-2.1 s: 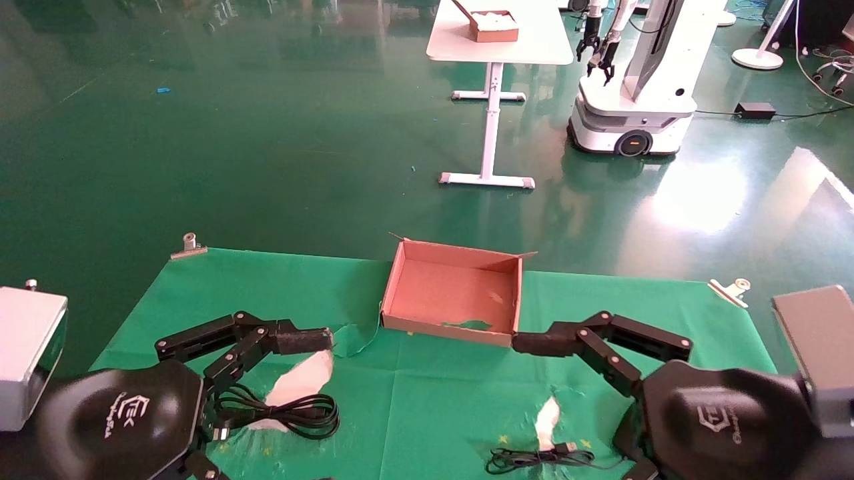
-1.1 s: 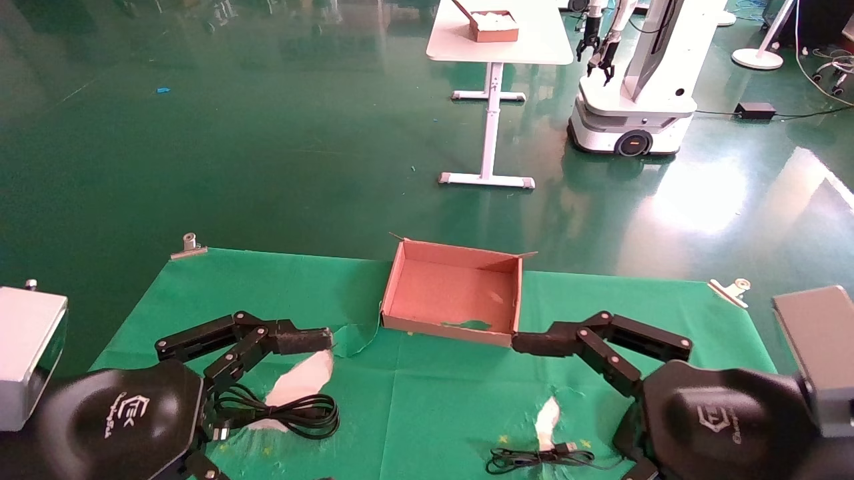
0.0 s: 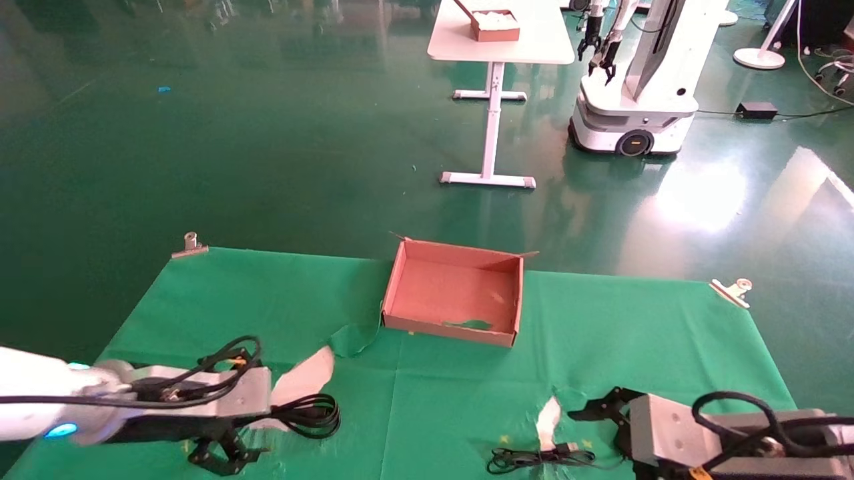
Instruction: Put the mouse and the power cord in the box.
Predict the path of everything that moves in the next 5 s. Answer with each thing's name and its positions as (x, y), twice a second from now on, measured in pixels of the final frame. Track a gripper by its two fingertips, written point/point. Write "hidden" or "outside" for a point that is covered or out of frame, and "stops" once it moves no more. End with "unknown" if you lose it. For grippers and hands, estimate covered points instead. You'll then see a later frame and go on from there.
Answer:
coiled black power cord: (276, 413) (276, 413) (276, 413) (276, 413) (276, 413) (276, 412) (278, 405) (279, 398) (282, 396) (314, 299) (496, 259)
black wired mouse: (638, 436) (638, 436) (638, 436) (638, 436) (638, 436) (638, 436) (638, 436) (628, 431) (623, 427) (638, 380) (663, 264)
robot's left gripper: (276, 453)/(282, 392) (281, 424)/(287, 370) (275, 424)/(282, 372) (274, 425)/(281, 373) (274, 425)/(281, 373) (275, 424)/(281, 374) (277, 419)/(282, 380) (281, 408)/(283, 390) (280, 397)/(281, 389) (331, 312)/(330, 304) (455, 263)/(455, 256)
robot's right gripper: outside/(567, 413) outside/(574, 415) outside/(572, 420) (560, 479)/(559, 414) (537, 458)/(532, 400) (535, 455)/(531, 399) (528, 448)/(525, 404) (523, 441)/(522, 419) (533, 402)/(533, 395) (592, 299)/(593, 295) (653, 208)/(655, 204)

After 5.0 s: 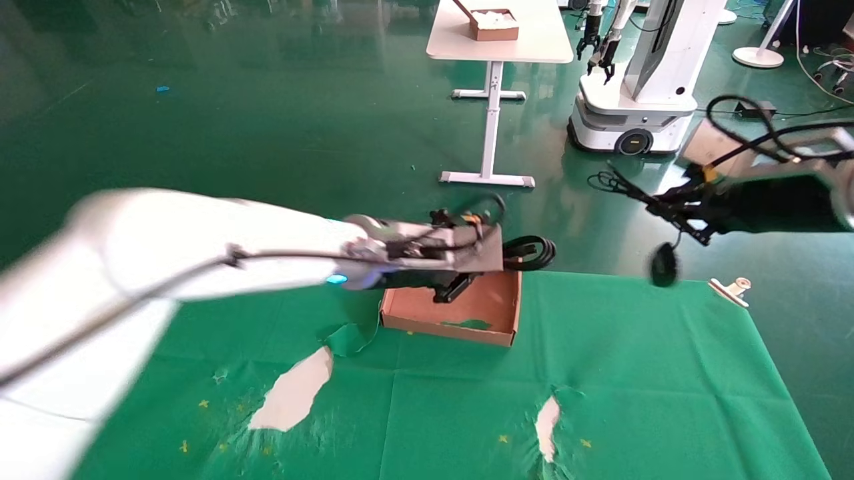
coiled black power cord: (496, 259) (468, 268) (466, 291) (472, 316) stops
black wired mouse: (663, 264) (688, 266) (663, 253) (609, 260) (481, 289) (428, 306) (431, 306) stops
robot's left gripper: (455, 263)/(455, 256) (447, 271)/(449, 264) (447, 274)/(451, 262) (379, 227)/(379, 198) (280, 213)/(268, 170) (277, 219)/(264, 172) (276, 220)/(264, 173) (278, 220)/(265, 172) (278, 220)/(265, 172) (291, 265)/(274, 220) (332, 337)/(310, 296)
robot's right gripper: (653, 208)/(655, 204) (685, 181)/(688, 177) (675, 181)/(678, 177) (615, 180)/(617, 176) (472, 225)/(473, 221) (463, 276)/(464, 272) (469, 281)/(470, 273) (463, 291)/(468, 270) (451, 314)/(467, 275) (456, 327)/(479, 277) (478, 358)/(500, 291)

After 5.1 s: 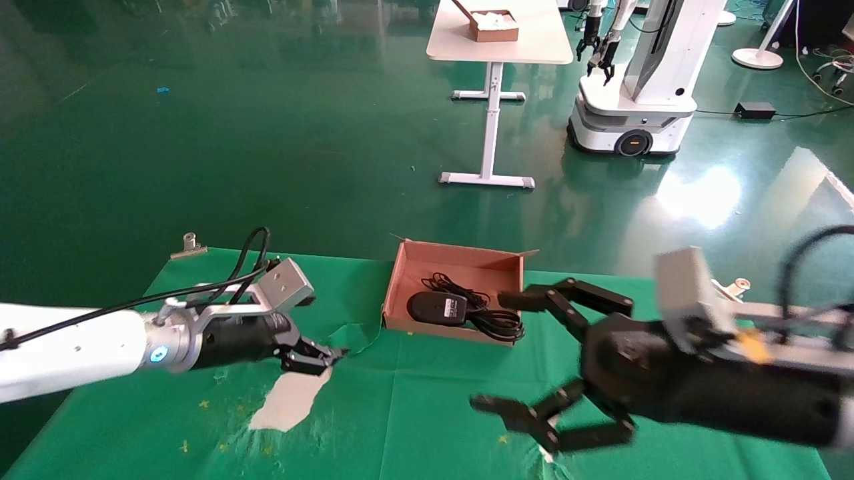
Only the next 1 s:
robot's left gripper: (340, 347)/(317, 305) (370, 379)/(347, 329) (353, 426)/(341, 340)
robot's right gripper: (485, 371)/(505, 297) (519, 454)/(526, 341) (521, 459)/(528, 344)

